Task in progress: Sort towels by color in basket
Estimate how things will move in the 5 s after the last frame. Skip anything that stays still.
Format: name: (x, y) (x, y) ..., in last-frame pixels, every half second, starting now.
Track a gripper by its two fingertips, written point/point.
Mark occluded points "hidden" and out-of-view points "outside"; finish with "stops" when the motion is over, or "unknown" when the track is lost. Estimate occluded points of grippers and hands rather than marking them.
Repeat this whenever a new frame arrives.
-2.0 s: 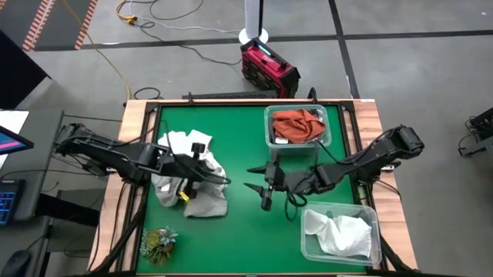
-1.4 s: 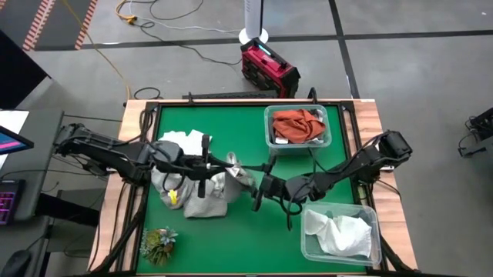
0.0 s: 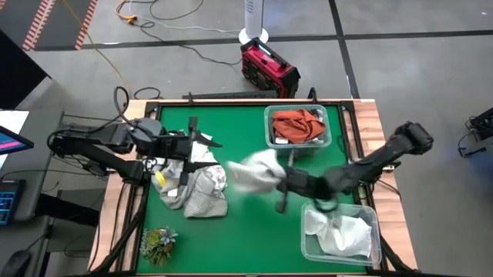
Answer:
light gray towel: (257, 171) (310, 209) (321, 219) (332, 229) (336, 232) stops
gray ribbed towel: (205, 198) (205, 198) (205, 198) (205, 198) (205, 198) (205, 198) (205, 198) (205, 198) (205, 198) (208, 197) (219, 190)
robot's left gripper: (222, 147)/(220, 162) (211, 146)/(209, 161) (208, 148)/(206, 162) (207, 149)/(205, 163) (207, 148)/(205, 162) (203, 151)/(201, 165) (197, 165)/(194, 177) (202, 178)/(199, 189) (204, 192)/(201, 202) (207, 198)/(207, 198) (221, 177)/(221, 178)
robot's right gripper: (258, 173)/(258, 172) (307, 204)/(307, 204) (340, 225)/(340, 225) (361, 242)/(362, 241) (326, 238)/(327, 237) (332, 246)/(338, 238) (292, 181)/(298, 173) (248, 180)/(253, 168) (245, 177)/(249, 166) (249, 185)/(252, 175) (235, 193)/(238, 179)

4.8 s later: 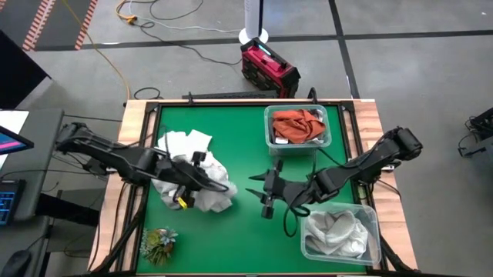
gray ribbed towel: (213, 193) (227, 186) (233, 181) (235, 182) (273, 200) (315, 219) (337, 228) (330, 231) (328, 233) stops
robot's left gripper: (214, 183)/(214, 183) (229, 180)/(229, 181) (230, 173)/(230, 174) (229, 163)/(228, 171) (219, 164)/(216, 180) (213, 159)/(210, 175) (209, 160)/(206, 175) (209, 160)/(206, 175) (207, 160)/(205, 175) (205, 162)/(201, 177) (198, 171)/(195, 184)
robot's right gripper: (246, 189)/(249, 178) (229, 186)/(233, 171) (227, 186)/(230, 173) (229, 184)/(229, 182) (266, 206)/(266, 204) (323, 221)/(323, 219) (348, 238)/(348, 236) (309, 239)/(309, 237) (325, 236)/(327, 233) (327, 242)/(335, 230) (292, 188)/(300, 174)

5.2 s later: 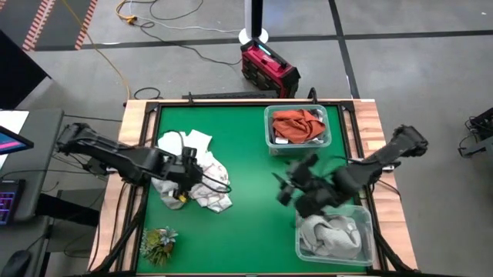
white checkered towel: (210, 182) (211, 184) (223, 178) (232, 175) (233, 173) (230, 172) (267, 191) (293, 213) (302, 223) (301, 226) (304, 227)
robot's left gripper: (199, 168)/(197, 180) (212, 171)/(209, 181) (220, 173)/(220, 173) (226, 164)/(226, 164) (230, 170)/(230, 170) (220, 156)/(220, 159) (206, 156)/(203, 169) (199, 151)/(197, 164) (199, 152)/(197, 164) (197, 154)/(195, 166) (196, 156)/(194, 167)
robot's right gripper: (273, 172)/(283, 159) (255, 178)/(262, 164) (264, 184)/(272, 170) (237, 184)/(245, 168) (226, 172)/(234, 157) (232, 171)/(232, 170) (273, 169)/(273, 168) (320, 200)/(320, 199) (341, 233)/(342, 232) (327, 247)/(328, 246) (316, 240)/(323, 235)

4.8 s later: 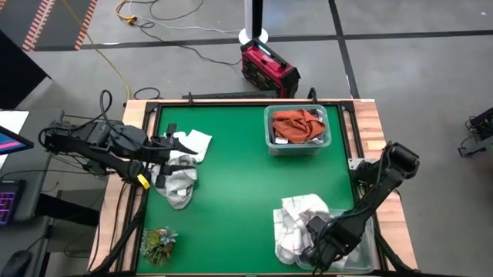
gray ribbed towel: (330, 242) (326, 230) (326, 230) (326, 230) (326, 230) (326, 230) (326, 230) hidden hidden hidden hidden
white checkered towel: (303, 229) (305, 225) (306, 226) (307, 227) (307, 227) (310, 227) (311, 225) (307, 224) (309, 225) (311, 225) (315, 225)
clear plastic basket: (335, 240) (330, 228) stops
robot's right gripper: (319, 244)/(322, 242) (321, 239)/(333, 231) (301, 226)/(310, 214) (275, 213)/(280, 198) (277, 216)/(278, 201) (284, 209)/(284, 207) (295, 220)/(296, 220) (336, 223)/(336, 222) (321, 230)/(322, 230) (326, 233)/(333, 227) (289, 224)/(292, 216)

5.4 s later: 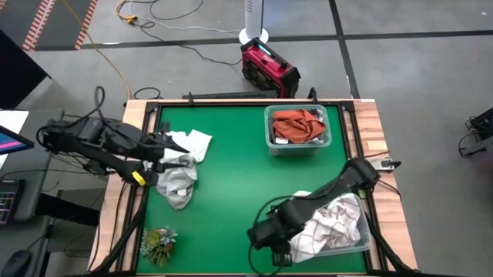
robot's right gripper: (278, 248)/(277, 238) (287, 257)/(287, 248) (287, 253)/(287, 253) (282, 231)/(282, 231) (284, 250)/(283, 235) (290, 247)/(287, 235) (294, 244)/(293, 244) (288, 229)/(288, 228) (333, 221)/(333, 220) (330, 231)/(331, 231) (321, 231)/(325, 227)

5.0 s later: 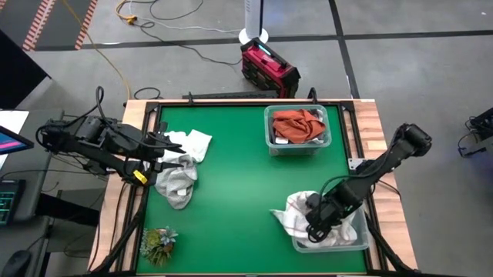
white checkered towel: (317, 220) (317, 220) (318, 220) (318, 220) (318, 220) (319, 220) (323, 220) (325, 220) (326, 221) (330, 223) (335, 225)
robot's right gripper: (321, 231)/(325, 227) (328, 207)/(333, 202) (281, 205)/(282, 199) (272, 216)/(272, 209) (271, 215)/(270, 204) (278, 212)/(278, 203) (289, 218)/(289, 209) (291, 216)/(291, 216) (297, 211)/(297, 211) (353, 232)/(353, 231) (367, 242)/(367, 242)

